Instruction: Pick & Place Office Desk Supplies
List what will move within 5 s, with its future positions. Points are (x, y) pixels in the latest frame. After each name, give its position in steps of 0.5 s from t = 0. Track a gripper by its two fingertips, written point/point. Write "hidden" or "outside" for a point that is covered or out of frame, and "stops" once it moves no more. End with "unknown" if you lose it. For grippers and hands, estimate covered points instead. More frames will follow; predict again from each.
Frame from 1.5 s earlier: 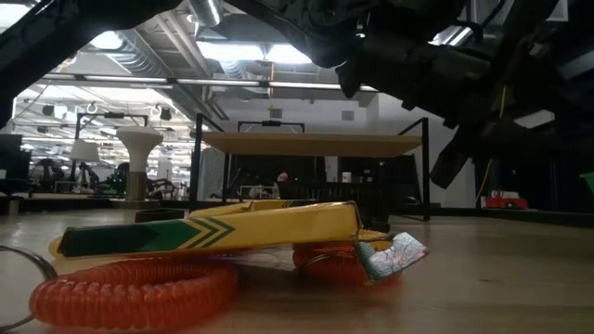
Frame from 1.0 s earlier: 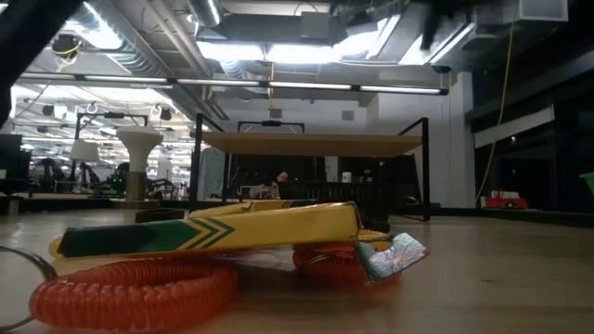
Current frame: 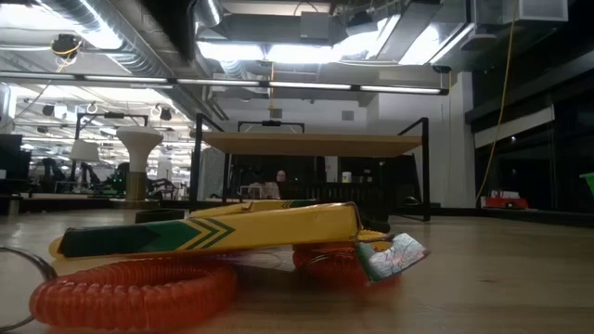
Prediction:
yellow crayon box: (252, 212) (252, 212) (252, 212) (252, 212) (252, 212) (252, 212) (252, 212) (252, 212) (252, 212) (252, 212) (220, 175)
small black box: (160, 220) (160, 220) (160, 220) (160, 220) (160, 220) (160, 220) (160, 220) (160, 220) (160, 220) (160, 220) (143, 219)
yellow coil keychain: (357, 241) (357, 241) (357, 241) (357, 241) (357, 241) (357, 241) (357, 241) (357, 241) (357, 241) (356, 241) (337, 239)
robot's left gripper: (192, 60)/(190, 65) (176, 54)/(176, 55) (128, 64)/(129, 53) (152, 49)/(152, 26) (194, 79)/(197, 55) (210, 105)/(214, 83) (213, 97)/(212, 76) (180, 113)/(177, 91) (178, 113)/(174, 91) (175, 116)/(172, 94) (175, 117)/(172, 96)
robot's right gripper: outside outside outside outside outside/(360, 42) (267, 62)/(289, 103) (254, 120)/(289, 154) (269, 153)/(302, 184) (228, 199)/(259, 236) (233, 197)/(255, 226) (211, 174)/(215, 180)

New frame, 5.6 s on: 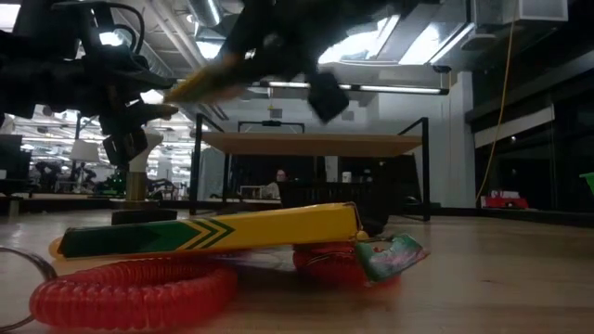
robot's left gripper: (177, 115)/(173, 94) (177, 114)/(174, 93) (177, 114)/(173, 93) (177, 114)/(173, 92) (172, 113)/(169, 90) (176, 116)/(173, 94) (179, 117)/(176, 96) (179, 117)/(177, 96) (179, 118)/(177, 96) (180, 118)/(179, 97) (179, 128)/(179, 108)
robot's right gripper: (208, 69)/(212, 74) outside outside outside outside outside outside outside outside outside outside

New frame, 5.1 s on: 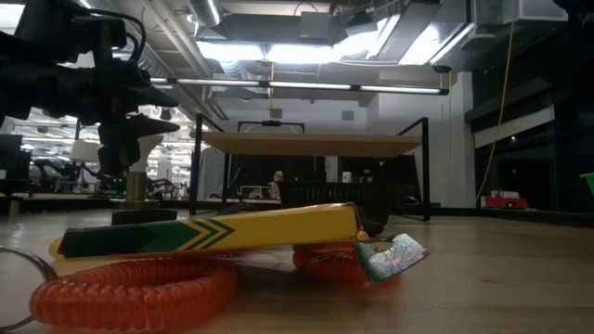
yellow and green crayon box with open flap: (227, 232) (227, 232) (227, 232) (227, 232) (227, 232) (227, 232) (227, 232) (227, 232) (227, 232) (227, 232) (207, 242)
red coil keychain: (345, 264) (345, 264) (345, 264) (345, 264) (345, 264) (345, 264) (345, 264) (345, 264) (345, 264) (345, 264) (332, 264)
robot's left gripper: (178, 132)/(178, 112) (178, 133)/(178, 113) (178, 133)/(178, 113) (192, 98)/(190, 77) (193, 96)/(191, 75) (184, 88)/(180, 65) (177, 88)/(171, 64) (177, 90)/(170, 66) (175, 98)/(169, 74) (174, 101)/(169, 78) (173, 105)/(168, 82)
robot's right gripper: outside outside outside outside outside/(441, 13) (249, 11)/(298, 66) outside/(246, 60) (266, 67)/(361, 125) (367, 97)/(500, 147) (363, 186)/(436, 223) (321, 213)/(379, 251)

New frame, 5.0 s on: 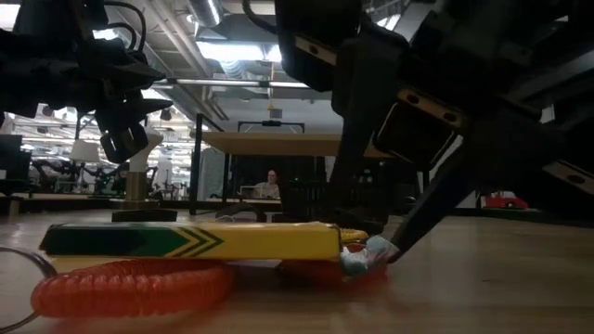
yellow and green crayon box with open flap: (207, 242) (200, 242) (190, 207) (215, 134) (296, 38) (347, 9) hidden hidden hidden hidden (563, 56)
yellow coil keychain: (332, 238) (332, 238) (332, 238) (352, 238) (381, 238) stops
purple coil keychain: (220, 242) (220, 242) (220, 242) (260, 241) (320, 239) stops
robot's right gripper: (321, 213)/(379, 251) (323, 213)/(358, 237) (319, 214)/(320, 215) (274, 44)/(274, 44) outside outside outside outside outside outside outside

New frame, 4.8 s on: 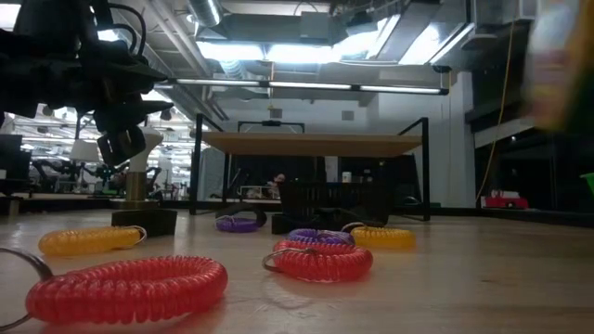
yellow and green crayon box with open flap: (559, 54) (569, 59) (580, 65) (588, 70) hidden hidden hidden hidden hidden hidden hidden
robot's left gripper: (174, 106)/(170, 83) (173, 111)/(170, 88) (172, 113)/(170, 89) (172, 113)/(170, 90) (170, 119)/(169, 95) (170, 119)/(169, 96) (172, 120)/(172, 97) (175, 122)/(175, 99) (186, 95)/(184, 72) outside (209, 106)/(210, 94)
robot's right gripper: outside outside outside outside outside outside outside outside outside (356, 17)/(384, 51) outside/(299, 21)

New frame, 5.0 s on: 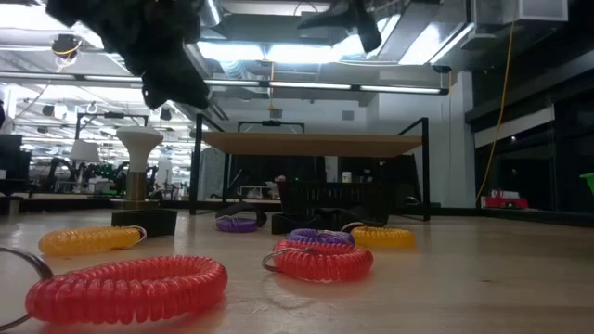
small black box: (144, 223) (144, 223) (144, 223) (144, 223) (136, 218) (145, 184) (162, 41) hidden hidden hidden hidden
robot's left gripper: (209, 106)/(210, 94) (185, 146)/(178, 136) (188, 189)/(186, 177) (165, 215)/(164, 207) (156, 235)/(154, 231) (160, 190)/(160, 190) (205, 25)/(205, 25) (78, 19)/(78, 18) outside outside outside
robot's right gripper: outside/(299, 21) outside outside/(317, 15) outside/(315, 20) outside/(316, 21) (305, 3)/(317, 27) outside outside outside outside outside

